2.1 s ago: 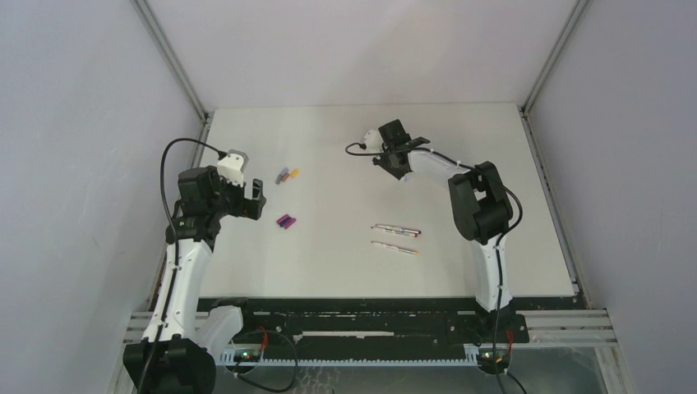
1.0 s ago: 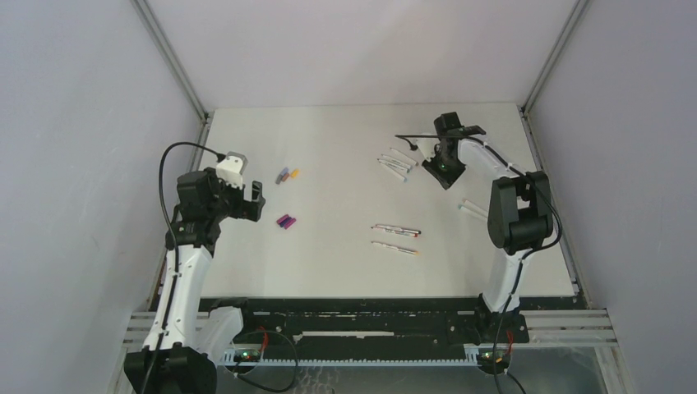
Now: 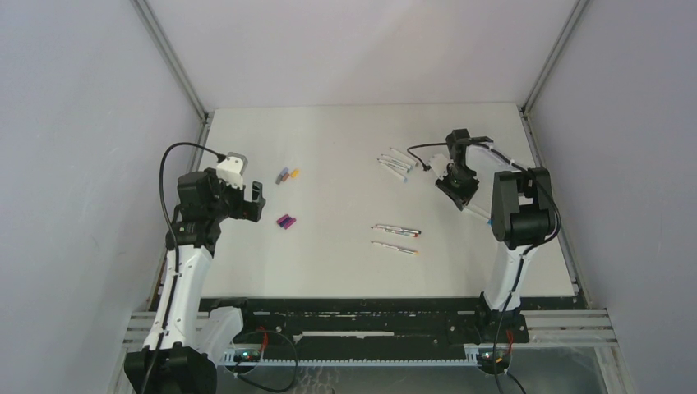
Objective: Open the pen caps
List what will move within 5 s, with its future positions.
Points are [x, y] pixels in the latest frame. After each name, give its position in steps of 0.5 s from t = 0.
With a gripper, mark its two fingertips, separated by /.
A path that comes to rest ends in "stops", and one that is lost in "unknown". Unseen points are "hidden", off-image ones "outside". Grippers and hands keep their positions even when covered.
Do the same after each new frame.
white pen body with blue tip: [473, 212] [473, 216] [470, 216] [448, 194] [418, 169] [411, 163] [408, 160] stops
blue pen cap: [490, 222] [489, 227] [485, 228] [458, 209] [418, 187] [405, 180] [399, 177] [399, 177] [401, 176] hidden hidden
robot's left gripper: [234, 191]/[264, 200] [234, 191]/[264, 200] [234, 191]/[264, 200] [237, 192]/[266, 202] [255, 175]/[282, 187] [304, 148]/[330, 168] [360, 152]/[384, 177] [381, 167]/[403, 191] [384, 172]/[401, 191] [389, 179]/[395, 184] [386, 178]/[386, 178]
robot's right gripper: [462, 208]/[465, 204] [462, 212]/[465, 209] [460, 212]/[461, 211] [441, 182]/[443, 181] [415, 151]/[417, 150] [413, 142]/[415, 143] [414, 142]/[415, 143] [416, 143]/[417, 144] [416, 143]/[416, 144] [410, 145]/[411, 146] [408, 145]/[410, 148]

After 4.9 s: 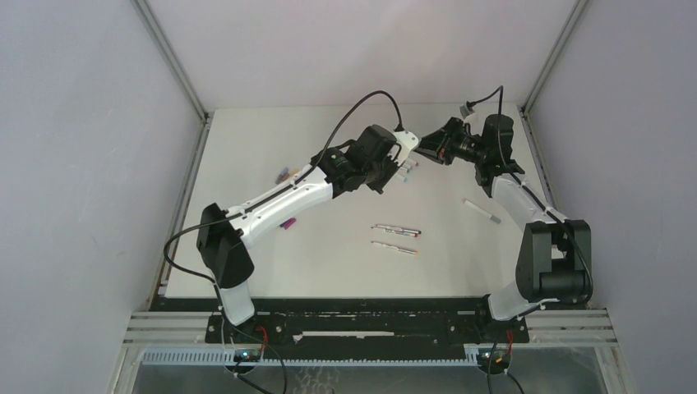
white pen body with blue tip: [407, 156] [389, 168] [372, 180] [363, 191] [364, 197] [364, 202] [363, 206] [362, 207] [359, 202] stops
robot's left gripper: [386, 178]/[386, 178] [366, 175]/[366, 175] [336, 192]/[336, 193] [341, 209]/[341, 209] [343, 217]/[343, 217] [342, 217]/[342, 217] [342, 221]/[342, 221] [339, 218]/[339, 218] [336, 213]/[336, 213] stops
robot's right gripper: [409, 145]/[410, 147] [420, 135]/[422, 136] [405, 157]/[410, 142] [389, 199]/[387, 177] [377, 206]/[374, 184] [371, 209]/[367, 196] [368, 206]/[367, 202] [366, 206]/[365, 203] [365, 201]/[364, 198] stops

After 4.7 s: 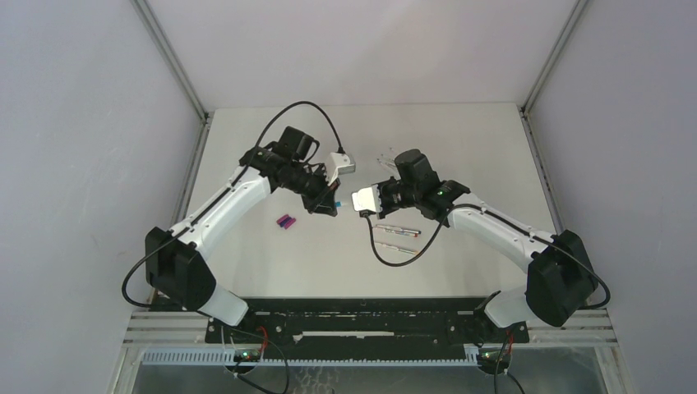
white pen body with blue tip: [358, 202] [357, 204] [357, 204] [359, 204] [362, 201] [364, 201] [364, 203] [362, 206] [368, 198] [376, 189] [380, 187]
robot's left gripper: [336, 212]/[336, 212] [335, 211]/[335, 211] [335, 212]/[335, 212] [337, 212]/[337, 213] [339, 210]/[339, 210] [341, 210]/[341, 210] [341, 213]/[341, 213] [339, 219]/[339, 219] [339, 217]/[339, 217] [331, 227]/[331, 227] [318, 200]/[318, 200]
robot's right gripper: [365, 198]/[365, 195] [365, 198]/[364, 195] [365, 199]/[364, 195] [367, 198]/[366, 195] [369, 196]/[369, 193] [371, 196]/[370, 193] [371, 197]/[370, 194] [369, 202]/[368, 199] [369, 200]/[368, 197] [396, 184]/[396, 181] [396, 185]/[396, 181]

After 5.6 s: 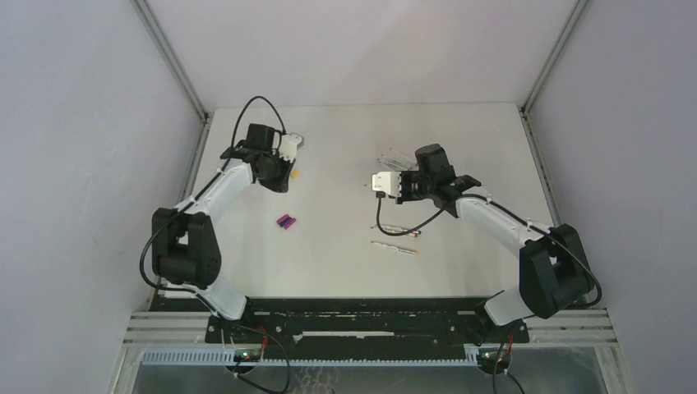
white pen body with blue tip: [383, 185] [384, 185] [386, 185] [386, 185] [386, 185] [386, 185] [386, 183] [387, 174] [391, 171] [390, 176] [391, 177]
robot's left gripper: [286, 189]/[286, 189] [273, 178]/[273, 178] [274, 177]/[274, 177] [274, 179]/[274, 179] [274, 180]/[275, 180] [273, 179]/[276, 180] [272, 179]/[277, 180] [260, 161]/[271, 164] [244, 170]/[269, 177] [235, 191]/[266, 200] [236, 190]/[267, 199]

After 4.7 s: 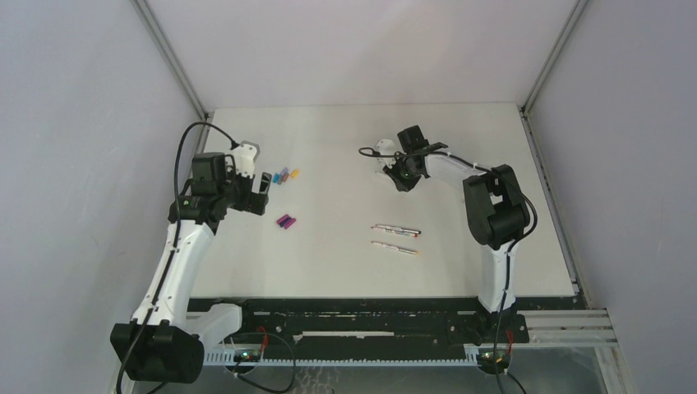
white pen body with gray tip: hidden hidden hidden hidden hidden [478, 208] [478, 208] [478, 208] [478, 208] [468, 199] [458, 189]
robot's right gripper: [399, 188]/[401, 186] [398, 186]/[400, 183] [397, 182]/[400, 179] [397, 182]/[400, 178] [397, 182]/[400, 178] [406, 167]/[410, 161] [448, 181]/[453, 174] [462, 199]/[466, 192] [468, 209]/[473, 201] [472, 208]/[473, 206] [463, 203]/[463, 202]

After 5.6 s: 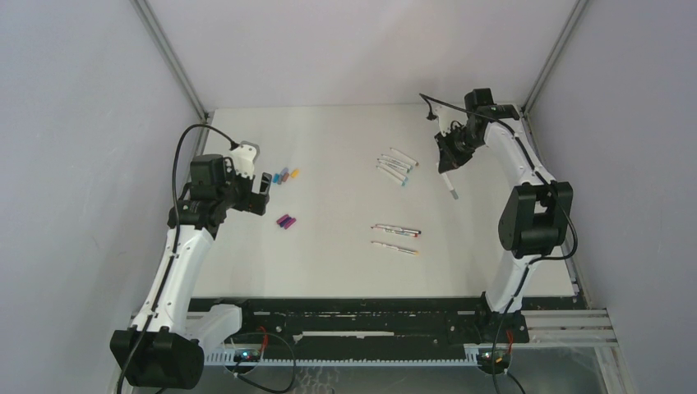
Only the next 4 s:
white pen body with gray tip: [446, 178] [423, 163] [407, 157] [400, 154] [401, 153] [401, 152] [397, 153] [390, 151] [376, 144]
gray pen cap: [454, 195] [424, 186] [401, 179] [390, 173] [389, 172] [388, 171] [383, 172] [375, 171] [358, 164]
robot's left gripper: [237, 187]/[267, 197] [241, 188]/[270, 198] [266, 170]/[294, 186] [312, 170]/[335, 194] [352, 154]/[374, 178] [372, 170]/[389, 188] [380, 177]/[387, 184] [382, 181]/[382, 181] [361, 170]/[361, 170]
robot's right gripper: [440, 170]/[441, 169] [420, 156]/[420, 156] [407, 148]/[407, 148] [402, 145]/[402, 145] [405, 144]/[405, 144] [404, 144]/[404, 144] [399, 146]/[399, 146] [396, 147]/[397, 148] [397, 149]/[403, 144]

